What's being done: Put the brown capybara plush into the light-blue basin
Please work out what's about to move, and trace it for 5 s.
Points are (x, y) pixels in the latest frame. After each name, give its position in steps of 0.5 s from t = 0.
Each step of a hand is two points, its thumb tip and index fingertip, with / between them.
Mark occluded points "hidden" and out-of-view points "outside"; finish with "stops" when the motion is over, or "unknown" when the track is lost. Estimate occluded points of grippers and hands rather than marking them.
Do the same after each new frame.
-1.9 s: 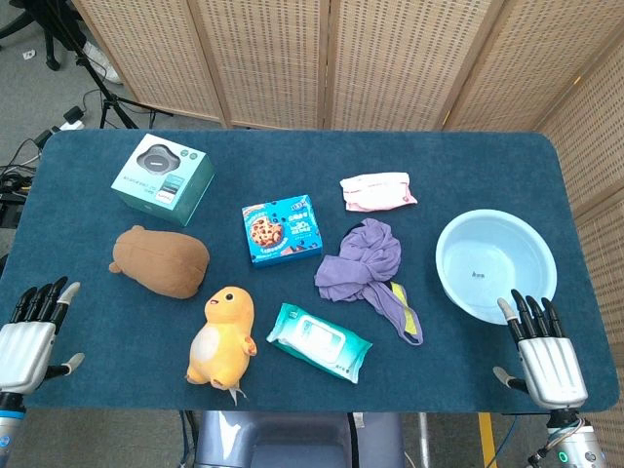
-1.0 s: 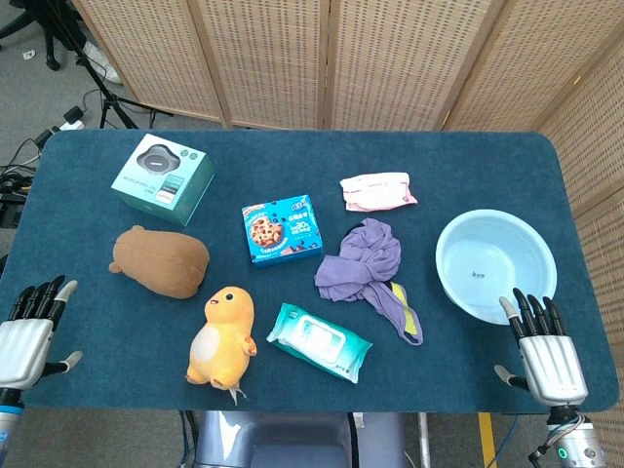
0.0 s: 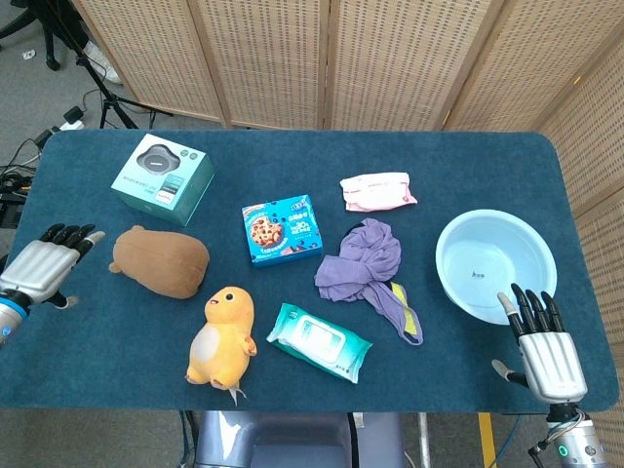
brown capybara plush: (161, 262) (161, 262) (162, 262) (165, 261) (166, 261) (175, 242) (213, 228) (295, 230) (341, 247) (351, 250) (350, 247)
left robot hand: (76, 300)/(103, 233) (103, 291)/(132, 228) (123, 287)/(154, 227) (131, 281)/(156, 229) (136, 275)/(154, 229) (144, 260)/(159, 212) (178, 248)/(196, 196) (259, 244)/(281, 196) (312, 258)/(334, 214) (325, 266)/(351, 217) (295, 233)/(328, 165)
right robot hand: (493, 362)/(499, 293) (493, 359)/(499, 291) (493, 357)/(500, 289) (493, 359)/(501, 290) (494, 360)/(501, 291) (495, 360)/(503, 291) (498, 358)/(508, 290) (505, 355)/(520, 285) (513, 351)/(532, 281) (515, 349)/(536, 280) (512, 351)/(531, 281)

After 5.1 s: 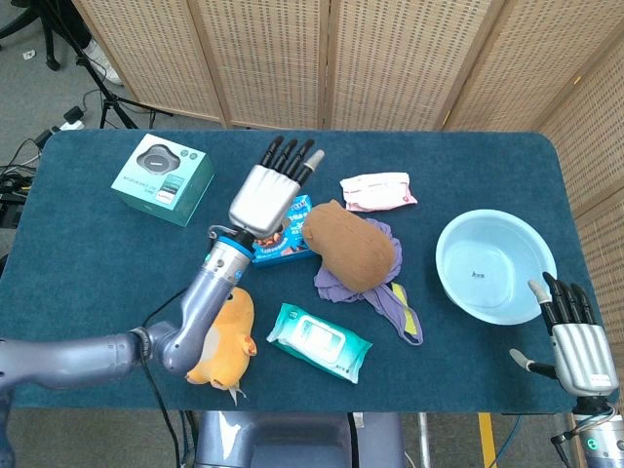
brown capybara plush: (349, 247) (349, 247) (349, 247) (349, 247) (349, 247) (349, 247) (349, 247) (349, 247) (353, 247) (354, 252) (369, 233)
left robot hand: (288, 224)/(322, 152) (152, 259)/(164, 183) (108, 321)/(113, 248) (88, 342)/(87, 270) (87, 339)/(83, 268) (87, 337)/(82, 266) (86, 335)/(81, 266) (89, 337)/(86, 268) (93, 340)/(91, 271) (91, 338)/(89, 270) (94, 340)/(94, 272)
right robot hand: (511, 351)/(529, 281) (502, 354)/(516, 285) (491, 348)/(501, 279) (451, 326)/(457, 253) (384, 295)/(392, 224) (324, 269)/(332, 198) (308, 263)/(316, 196) (314, 256)/(321, 193) (326, 265)/(335, 203) (329, 256)/(340, 205) (343, 240)/(355, 183)

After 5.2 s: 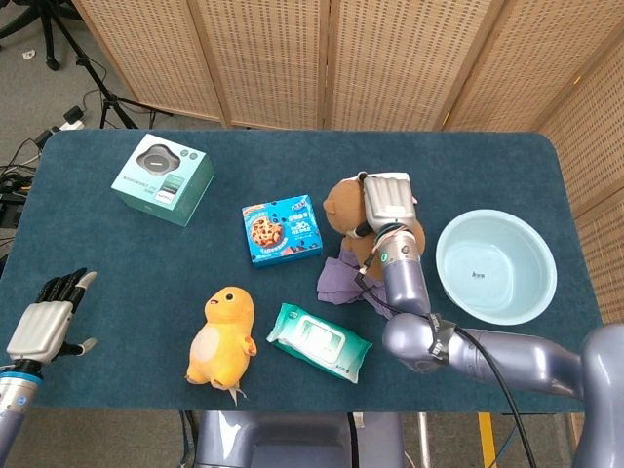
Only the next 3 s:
brown capybara plush: (374, 226) (442, 210) (498, 226) (516, 243) (511, 250) (505, 250) (503, 248)
left robot hand: (96, 340)/(96, 273) (101, 345)/(104, 277) (106, 349)/(111, 283) (108, 353)/(116, 286) (109, 353)/(116, 285) (107, 351)/(112, 283) (103, 346)/(106, 278)
right robot hand: (348, 233)/(361, 175) (425, 213)/(451, 154) (481, 224)/(512, 174) (499, 240)/(533, 194) (497, 244)/(528, 191) (484, 242)/(510, 176) (477, 278)/(489, 206)

